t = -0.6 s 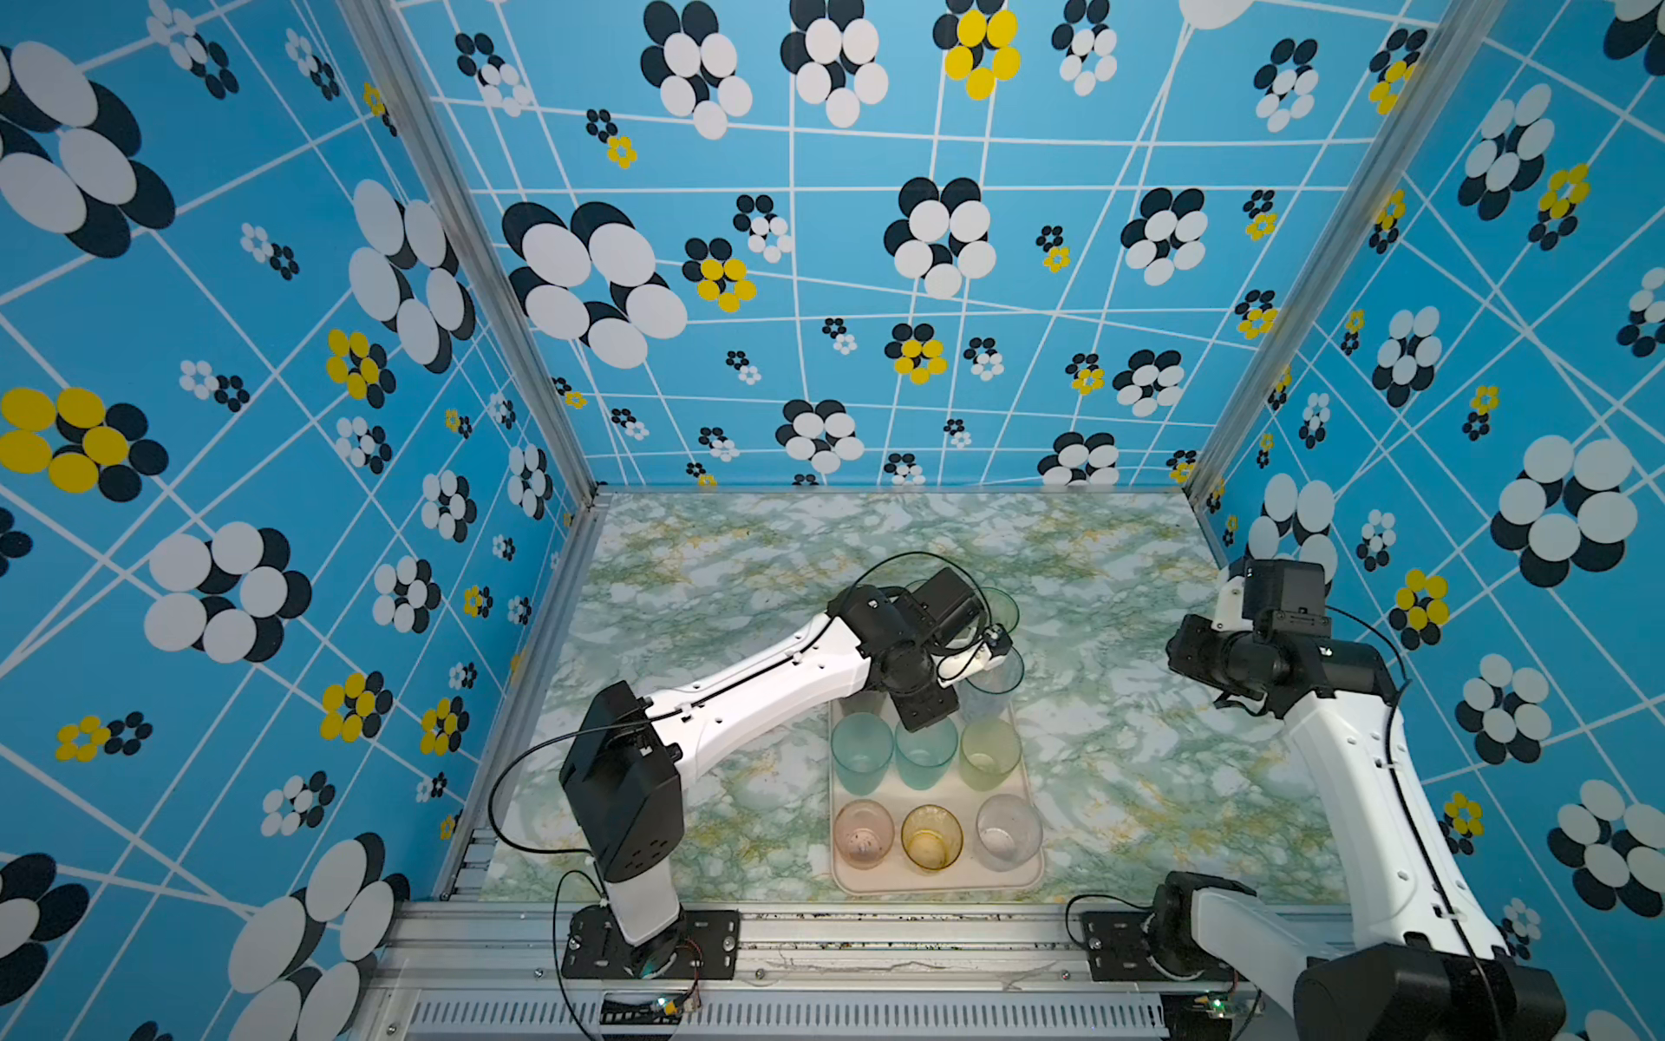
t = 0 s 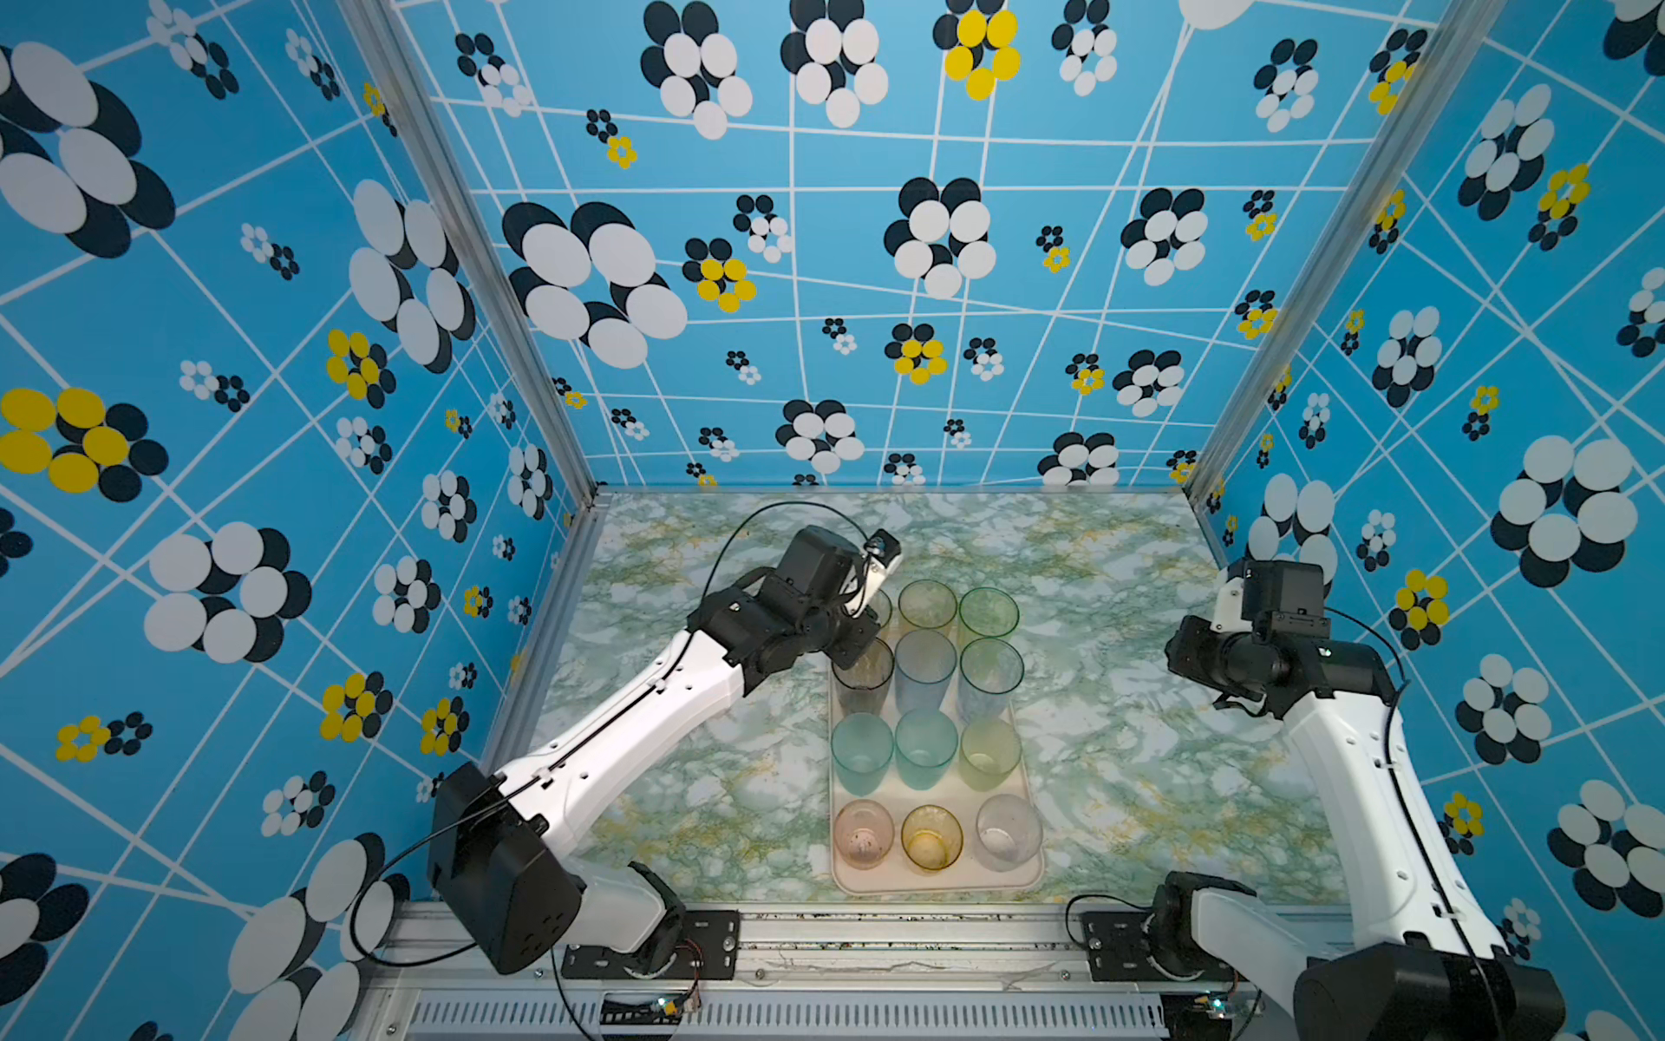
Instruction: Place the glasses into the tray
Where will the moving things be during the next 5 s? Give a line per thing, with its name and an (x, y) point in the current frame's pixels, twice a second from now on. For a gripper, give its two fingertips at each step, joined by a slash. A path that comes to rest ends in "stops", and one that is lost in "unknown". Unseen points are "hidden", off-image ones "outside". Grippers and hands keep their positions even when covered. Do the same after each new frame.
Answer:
robot's left gripper: (860, 609)/(871, 619) (726, 591)/(742, 592) (654, 629)/(677, 625) (653, 638)/(690, 632) (672, 629)/(731, 630) stops
robot's right gripper: (1168, 648)/(1193, 657) (1158, 650)/(1182, 659) (1107, 657)/(1130, 665) (1092, 651)/(1115, 658) (1120, 634)/(1148, 641) (1139, 656)/(1170, 664) (1126, 638)/(1156, 646) (1100, 618)/(1159, 630) stops

